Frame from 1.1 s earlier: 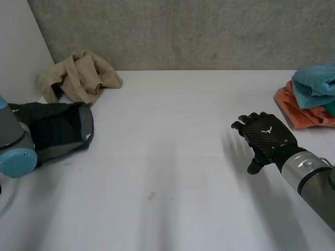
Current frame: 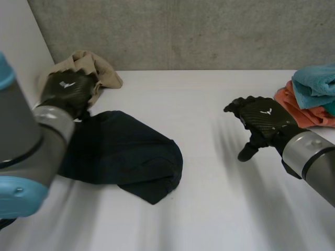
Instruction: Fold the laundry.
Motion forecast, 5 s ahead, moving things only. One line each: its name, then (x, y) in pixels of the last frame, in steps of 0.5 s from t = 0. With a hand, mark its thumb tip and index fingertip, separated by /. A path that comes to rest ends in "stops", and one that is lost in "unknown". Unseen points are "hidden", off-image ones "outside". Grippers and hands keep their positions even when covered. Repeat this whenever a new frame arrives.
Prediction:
dark shorts: (120, 154) (116, 144) (112, 133) (131, 121) (150, 110) (169, 98) (179, 127) (179, 130) (178, 134) (180, 163) (181, 170)
left robot hand: (86, 118)/(94, 79) (75, 122)/(79, 87) (65, 125)/(64, 94) (82, 118)/(81, 89) (100, 110)/(99, 84) (117, 102)/(116, 78) (105, 156)/(108, 131) (102, 156)/(102, 131) (98, 159)/(98, 135) (103, 163)/(107, 140) (117, 145)/(123, 125)
right robot hand: (241, 158)/(225, 110) (207, 136)/(195, 101) (173, 115)/(165, 92) (190, 112)/(183, 90) (208, 109)/(200, 88) (225, 106)/(218, 86) (248, 152)/(231, 135) (249, 158)/(230, 140) (250, 166)/(232, 147) (271, 185)/(248, 165) (261, 210)/(232, 169)

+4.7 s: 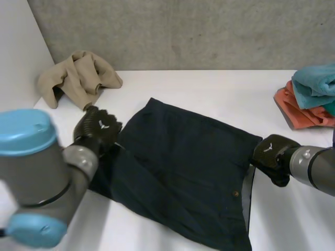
dark shorts: (181, 170) (181, 170) (178, 165) (191, 144) (193, 141) (193, 141) (193, 141) (194, 150) (195, 159) stops
left robot hand: (115, 148)/(120, 128) (119, 144)/(125, 122) (117, 138)/(123, 116) (146, 103)/(150, 81) (159, 97)/(165, 70) (127, 140)/(132, 95) (115, 139)/(113, 90) (115, 126)/(112, 72) (116, 113)/(112, 54) (146, 147)/(145, 102) (169, 174)/(171, 140)
right robot hand: (278, 183)/(253, 161) (249, 229)/(218, 174) (238, 223)/(218, 192) (248, 147)/(238, 126) (267, 125)/(259, 86) (250, 191)/(236, 152) (253, 177)/(246, 154) (211, 180)/(202, 155) (168, 182)/(159, 157) (198, 181)/(179, 149) (227, 179)/(200, 143)

